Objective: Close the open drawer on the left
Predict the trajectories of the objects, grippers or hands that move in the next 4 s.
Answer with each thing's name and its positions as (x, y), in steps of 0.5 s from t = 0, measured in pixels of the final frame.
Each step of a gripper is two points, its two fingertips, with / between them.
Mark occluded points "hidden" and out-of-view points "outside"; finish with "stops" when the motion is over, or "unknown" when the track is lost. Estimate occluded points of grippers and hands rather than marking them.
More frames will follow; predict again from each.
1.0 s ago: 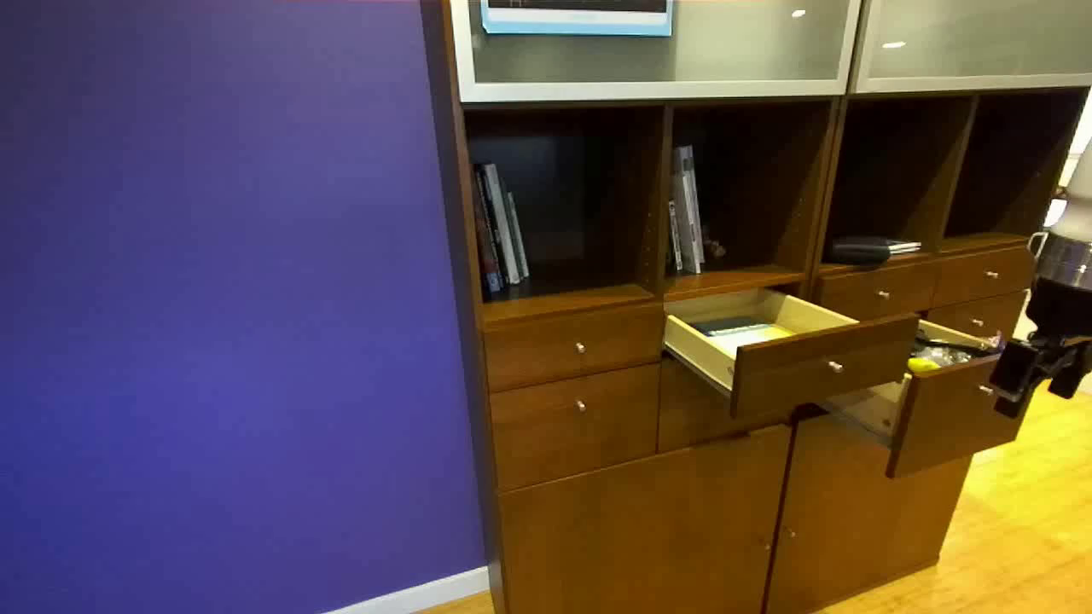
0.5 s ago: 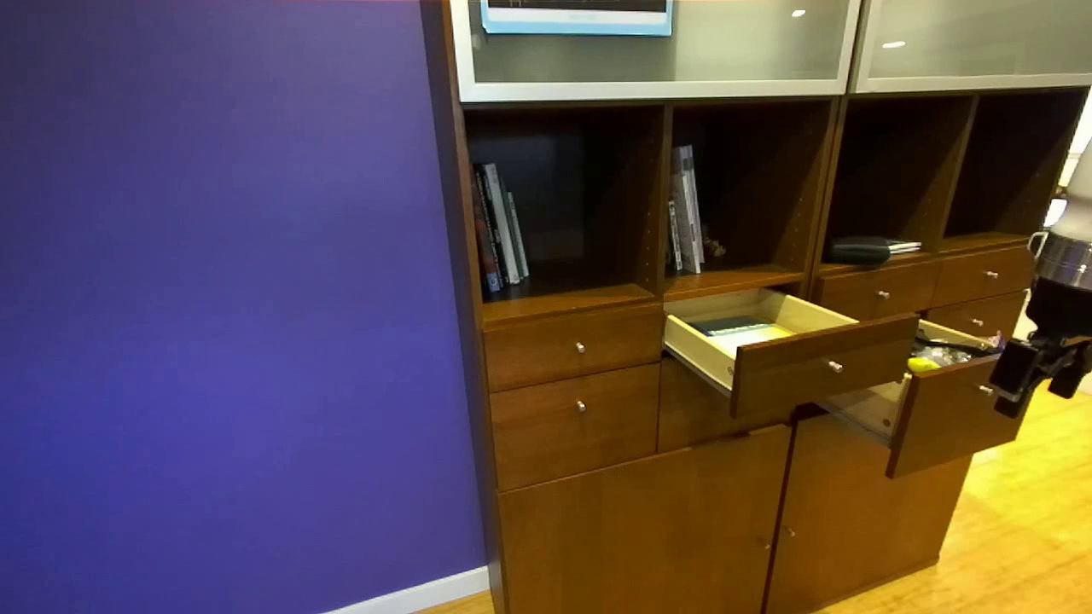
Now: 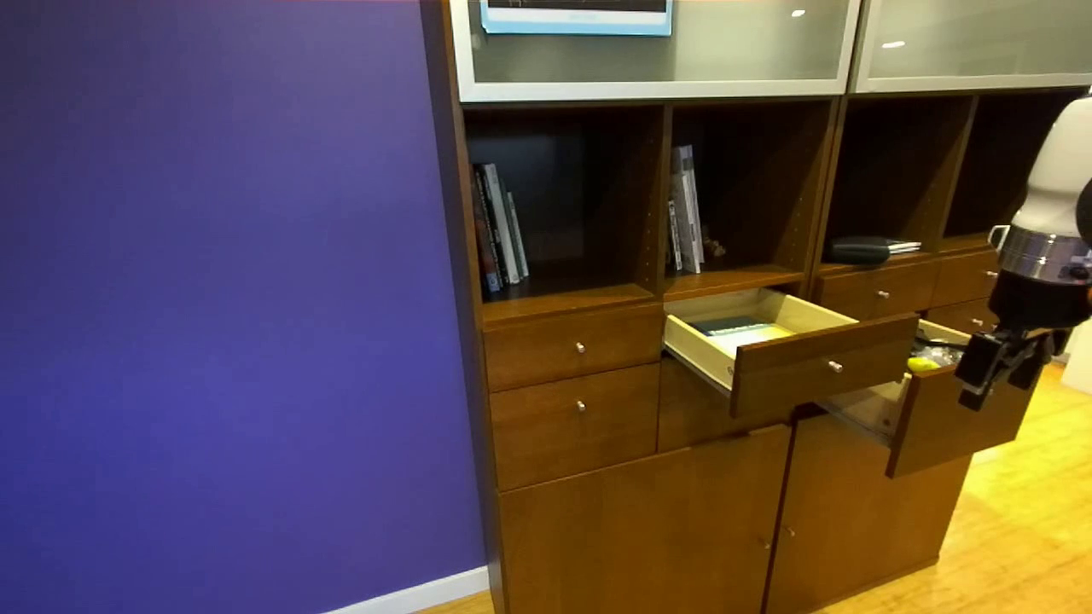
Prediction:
shallow brown wooden drawer: (787, 346) (787, 346) (785, 346) (773, 341) (753, 332) (741, 326) (730, 320) stops
gripper: (1019, 385)/(972, 404) (931, 367)/(886, 383) (874, 350)/(829, 361) (845, 343)/(802, 353) (815, 332)/(775, 340) (790, 319)/(751, 327) (773, 310)/(736, 316) (787, 324)/(748, 332) (846, 321)/(805, 332)

